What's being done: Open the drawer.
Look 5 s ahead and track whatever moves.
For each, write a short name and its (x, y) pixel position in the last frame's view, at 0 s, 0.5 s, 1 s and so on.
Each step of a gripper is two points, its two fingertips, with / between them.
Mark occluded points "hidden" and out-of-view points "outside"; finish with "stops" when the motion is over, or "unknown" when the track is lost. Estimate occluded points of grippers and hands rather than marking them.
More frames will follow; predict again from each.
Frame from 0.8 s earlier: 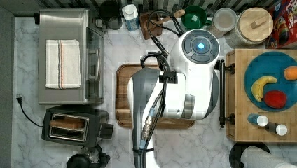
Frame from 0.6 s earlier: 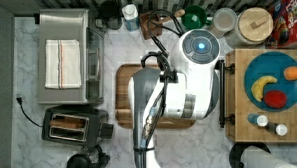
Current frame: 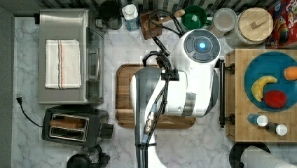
gripper: (183, 81)/(167, 64) (186, 83)/(165, 74) (202, 93)/(180, 89) (226, 87)/(204, 86) (241, 80)/(218, 81) (245, 86)/(223, 86) (237, 97)/(217, 96) (232, 102)/(212, 100) (230, 96)/(211, 94) (230, 96)/(211, 93) (228, 92)/(209, 89)

